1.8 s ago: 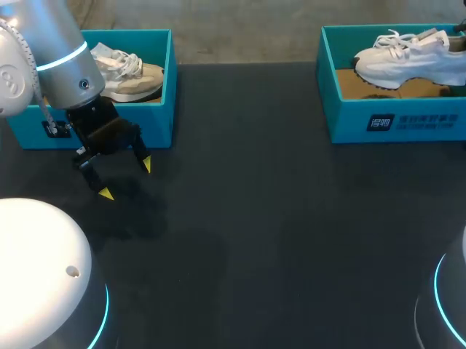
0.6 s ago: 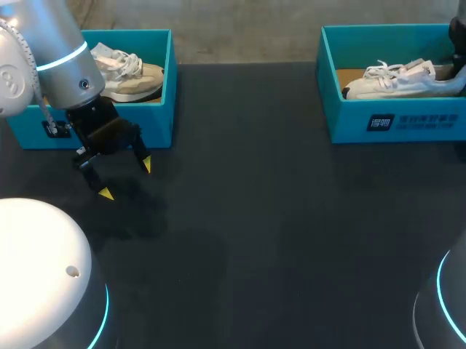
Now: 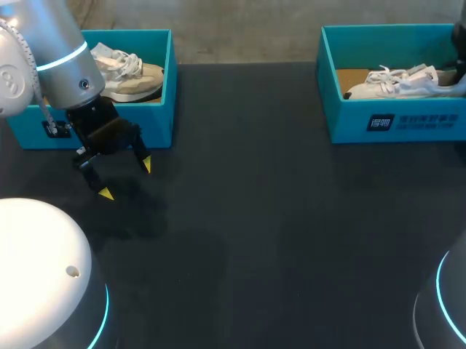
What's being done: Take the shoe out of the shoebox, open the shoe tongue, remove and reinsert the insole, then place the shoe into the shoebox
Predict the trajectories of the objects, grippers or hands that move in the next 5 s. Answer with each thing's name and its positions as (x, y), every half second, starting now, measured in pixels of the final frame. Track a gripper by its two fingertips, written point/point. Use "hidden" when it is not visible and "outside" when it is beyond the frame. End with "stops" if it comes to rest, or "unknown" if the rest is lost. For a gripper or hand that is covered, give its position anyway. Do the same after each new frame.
white sneaker: (408, 88) (408, 96) (406, 98) stops
robot's left gripper: (144, 172)/(113, 197) (144, 172)/(113, 197) (144, 172)/(113, 197) (144, 172)/(113, 197) (144, 172)/(113, 197) (144, 172)/(113, 197) (144, 172)/(113, 197) (144, 172)/(113, 197) (145, 168)/(112, 192) (124, 126)/(86, 140) (118, 111)/(80, 125)
robot's right gripper: (462, 92)/outside (457, 103)/(463, 102) (454, 107)/(459, 106) (448, 109)/(461, 107) (437, 103)/outside (443, 87)/outside (447, 64)/outside (447, 55)/outside stops

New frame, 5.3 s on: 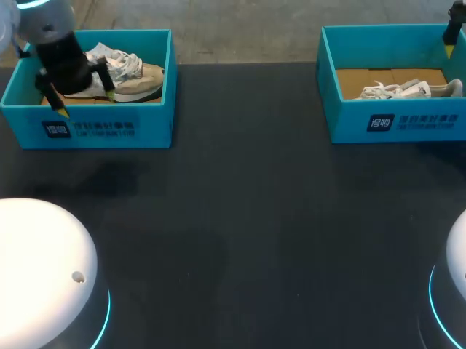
robot's left gripper: (105, 99)/(68, 113) (72, 72)/(35, 84) (70, 62)/(35, 74) (55, 54)/(19, 63) (54, 48)/(20, 53) (66, 54)/(33, 54) (72, 58)/(40, 57) (76, 64)/(44, 62) (78, 69)/(49, 68) (78, 71)/(50, 72) (77, 76)/(53, 76)

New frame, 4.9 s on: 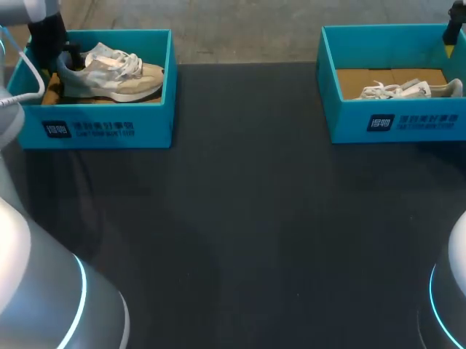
white and beige sneaker: (109, 75) (109, 75) (109, 71) (104, 59) (97, 40) (100, 37) (105, 39) (110, 41) (122, 79) (154, 123) (196, 168)
robot's left gripper: (77, 75)/(52, 76) (68, 78)/(58, 78) (65, 77)/(59, 78) (57, 64)/(51, 65) (50, 46)/(43, 47) (37, 26)/(29, 27) (38, 27)/(30, 28) (48, 55)/(39, 56) (54, 81)/(45, 81) (80, 128)/(71, 129) (128, 171)/(119, 171)

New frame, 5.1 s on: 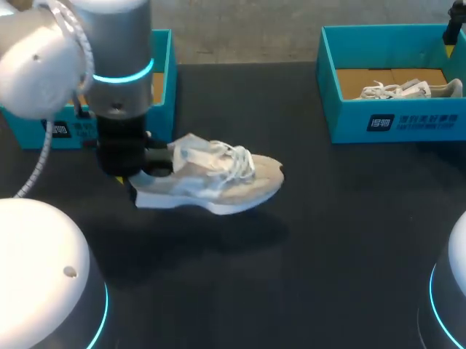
white and beige sneaker: (205, 177) (224, 205) (240, 222) (251, 235) (257, 238) stops
robot's left gripper: (133, 179)/(124, 179) (154, 207)/(145, 208) (172, 224)/(164, 225) (183, 238)/(175, 239) (191, 239)/(183, 239) (200, 235)/(177, 236) (209, 223)/(167, 226) (188, 199)/(145, 209) (171, 203)/(129, 220) (138, 197)/(103, 227) (148, 201)/(126, 239)

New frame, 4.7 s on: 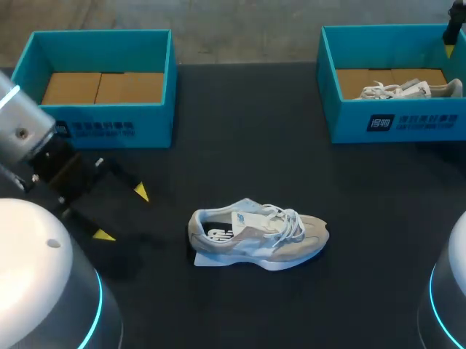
robot's left gripper: (145, 202)/(115, 237) (146, 203)/(126, 241) (145, 213)/(137, 247) (155, 219)/(153, 252) (167, 223)/(167, 255) (175, 222)/(175, 254) (179, 223)/(181, 256) (190, 222)/(192, 254) (199, 221)/(201, 253) (208, 222)/(208, 254) (216, 222)/(216, 254)

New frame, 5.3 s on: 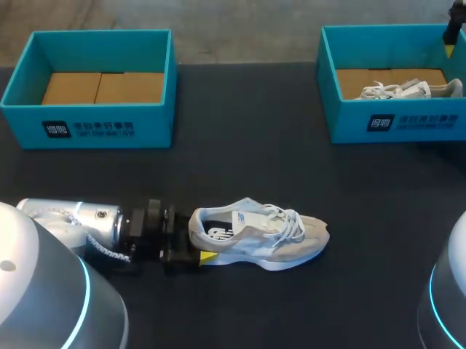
robot's right gripper: (450, 56)/outside (450, 56)/outside (450, 56)/outside (450, 56)/outside (450, 56)/outside (444, 50)/outside (415, 72)/(459, 77) (416, 73)/(460, 78) (358, 103)/(401, 108) (319, 142)/(362, 150) (307, 153)/(349, 162)

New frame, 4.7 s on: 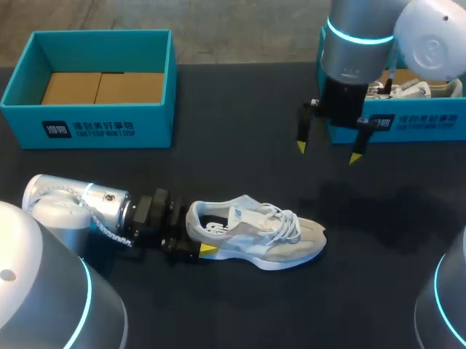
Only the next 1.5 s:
robot's right gripper: (306, 151)/(348, 160) (299, 159)/(341, 168) (255, 181)/(297, 186) (225, 197)/(268, 196)

